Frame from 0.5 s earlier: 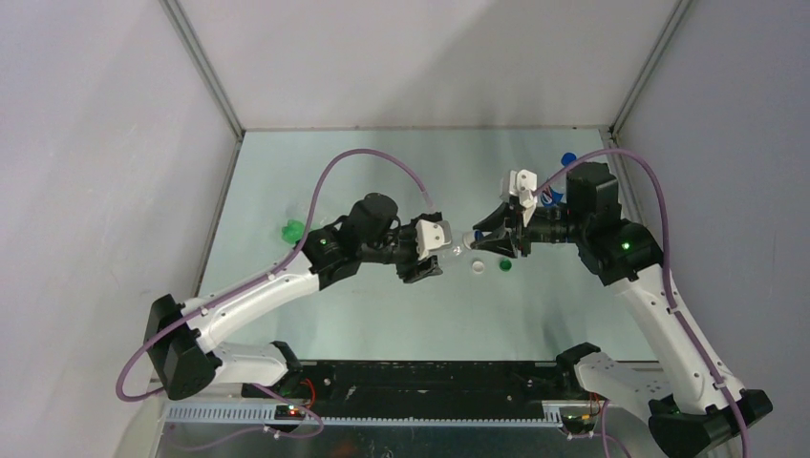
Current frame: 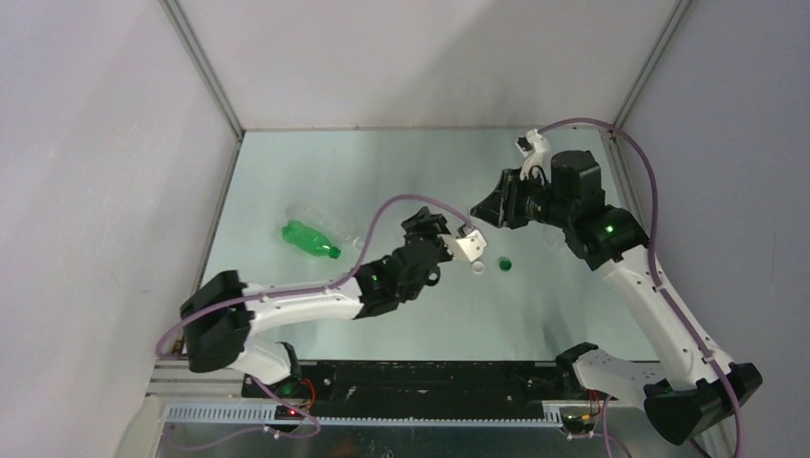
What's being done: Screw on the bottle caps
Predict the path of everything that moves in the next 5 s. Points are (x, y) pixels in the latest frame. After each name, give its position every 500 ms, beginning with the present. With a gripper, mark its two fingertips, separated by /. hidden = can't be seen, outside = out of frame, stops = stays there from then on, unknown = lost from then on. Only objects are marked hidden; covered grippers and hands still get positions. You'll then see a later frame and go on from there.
clear plastic bottle with blue-and-white cap: (451, 237) (448, 242) (445, 247) (447, 250) (449, 252) (446, 245) (448, 230) (453, 231) (476, 222) (515, 211) (521, 211)
robot's left gripper: (429, 210)/(442, 228) (425, 216)/(436, 236) (435, 241)/(439, 264) (439, 255)/(441, 278) (442, 256)/(443, 279) (436, 242)/(443, 265) (439, 222)/(455, 240) (451, 226)/(466, 245) (441, 220)/(469, 248) (387, 223)/(420, 241) (377, 223)/(411, 239)
robot's right gripper: (474, 210)/(481, 208) (483, 202)/(505, 188) (491, 246)/(501, 212) (482, 254)/(485, 224) (474, 254)/(475, 236) (466, 236)/(472, 228) (471, 208)/(491, 199) (463, 208)/(481, 197) (477, 199)/(487, 193) (518, 178)/(531, 176) (525, 180)/(538, 179)

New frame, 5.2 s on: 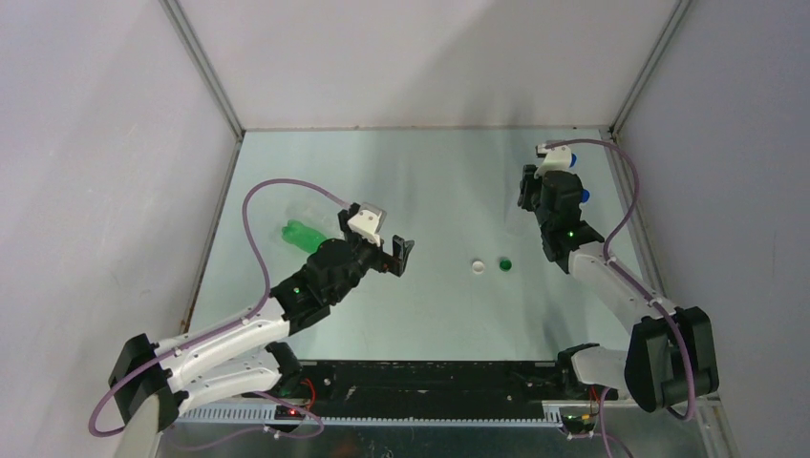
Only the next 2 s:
robot's left gripper: (377, 223)/(411, 240) (377, 223)/(411, 239) (377, 223)/(411, 239) (338, 198)/(379, 212) (235, 192)/(286, 197)
robot's right gripper: (525, 182)/(537, 181) (522, 182)/(540, 182) (517, 182)/(552, 182) (554, 173)/(600, 175) (616, 206)/(672, 212)

